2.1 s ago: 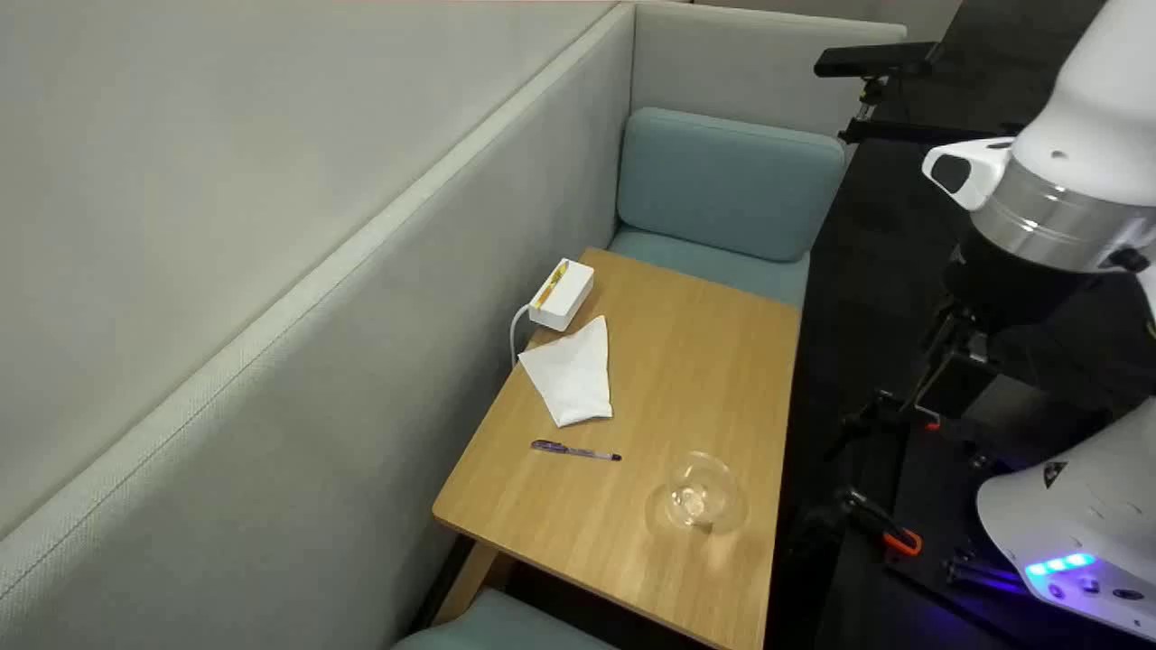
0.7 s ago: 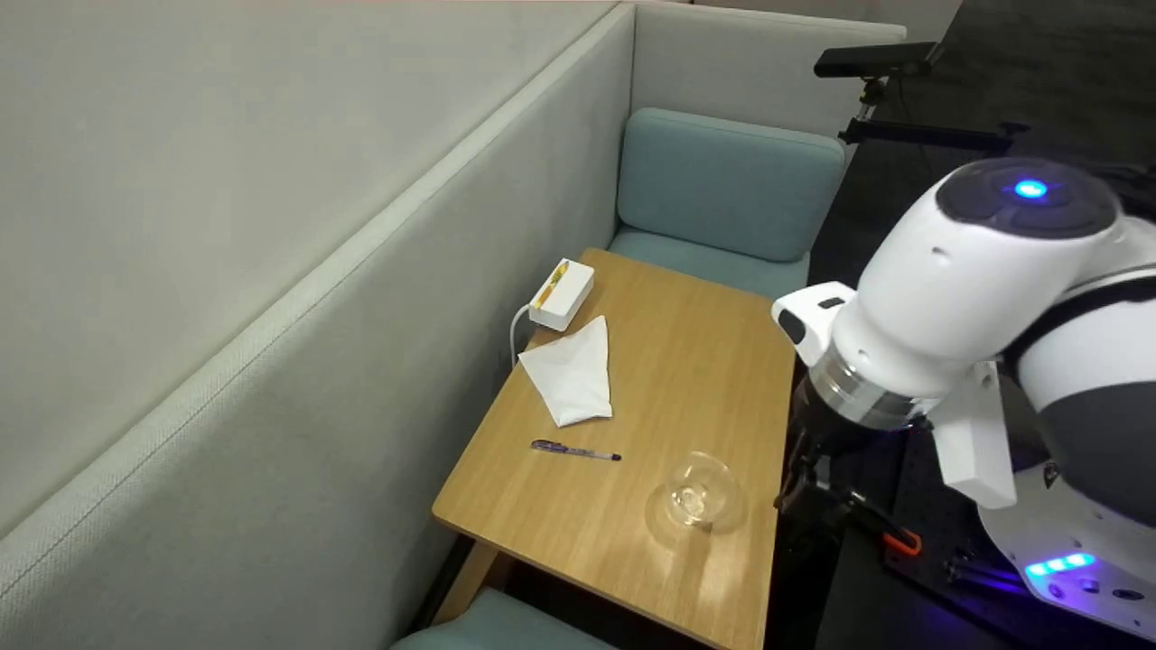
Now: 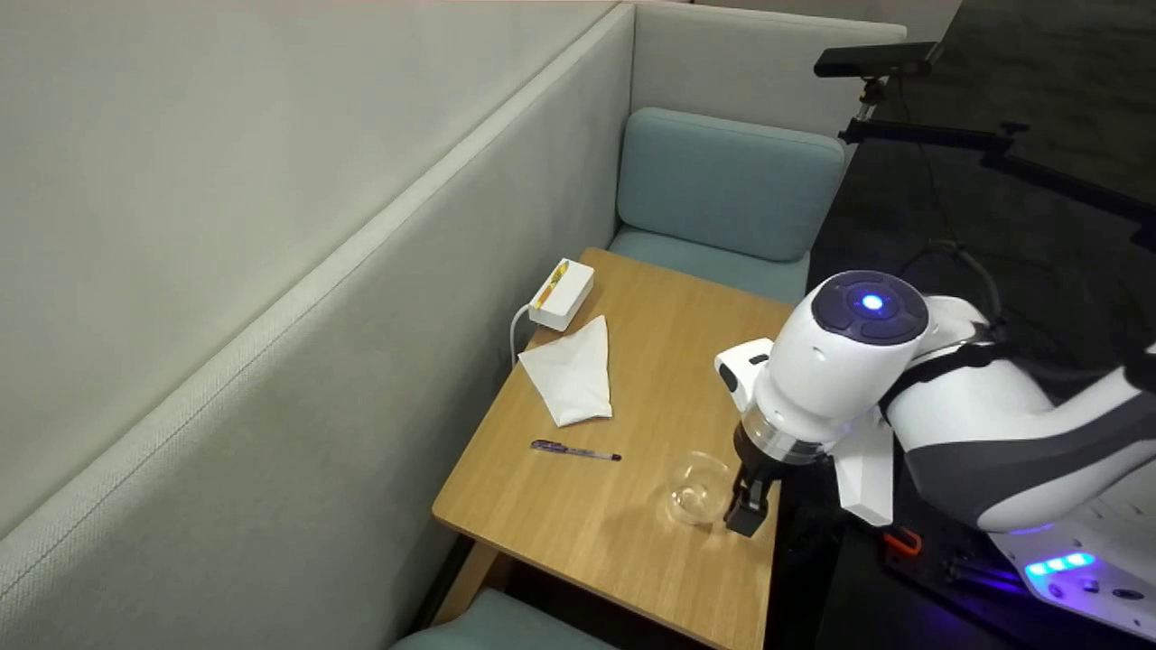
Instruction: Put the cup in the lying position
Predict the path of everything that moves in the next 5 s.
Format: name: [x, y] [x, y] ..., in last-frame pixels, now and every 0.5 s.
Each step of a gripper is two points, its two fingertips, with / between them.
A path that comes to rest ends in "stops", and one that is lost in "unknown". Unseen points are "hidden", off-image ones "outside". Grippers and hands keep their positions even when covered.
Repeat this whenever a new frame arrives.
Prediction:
clear plastic cup: [701, 493] [701, 493] [701, 493] [701, 493] [700, 491] [699, 489] [692, 426] [677, 409] [691, 403] [692, 404] [683, 410]
gripper: [743, 455]/[731, 517] [707, 467]/[688, 524] [688, 478]/[665, 536] [679, 506]/[662, 549] [670, 522]/[666, 531] [672, 518]/[671, 520] [670, 443]/[669, 444] [662, 419]/[661, 420] [674, 418]/[673, 419] [672, 413]/[671, 414] [669, 422]/[668, 422]

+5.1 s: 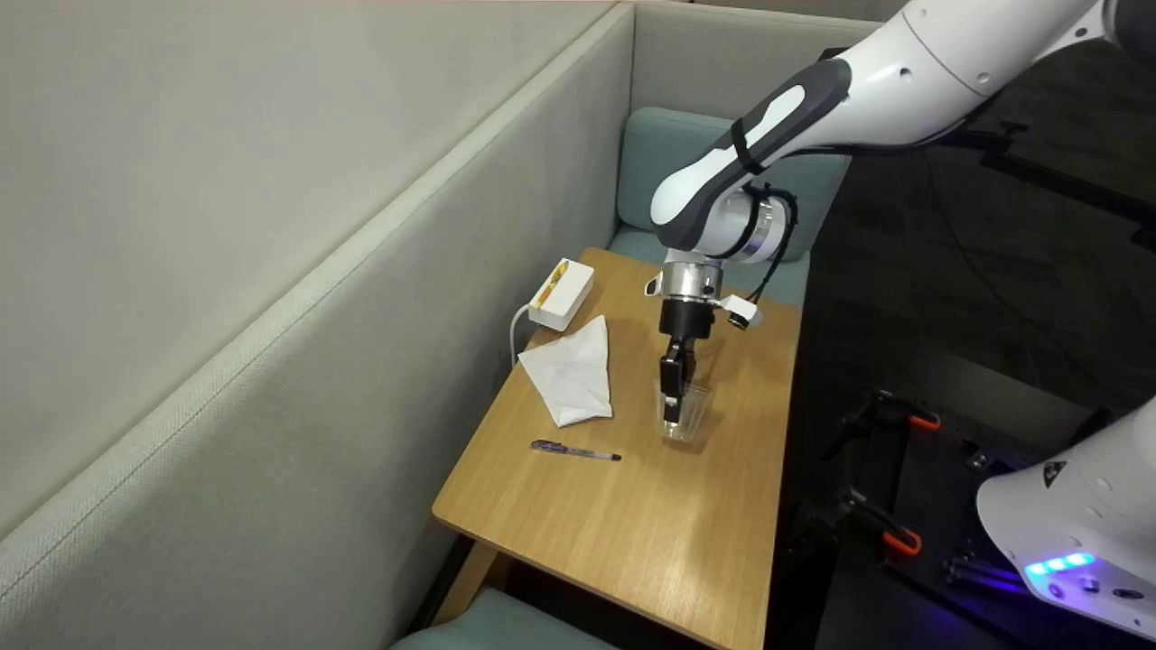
clear plastic cup: [681, 412] [679, 403] [676, 406] [679, 414] [689, 419] [712, 432] [734, 445] [757, 469] [781, 506] [804, 543] [807, 543]
gripper: [671, 421]/[671, 421] [672, 409]/[672, 409] [667, 416]/[667, 417] [667, 420]/[664, 421] [670, 408]/[661, 412] [672, 390]/[663, 398] [683, 374]/[675, 389] [704, 347]/[696, 374] [716, 335]/[709, 368] stops

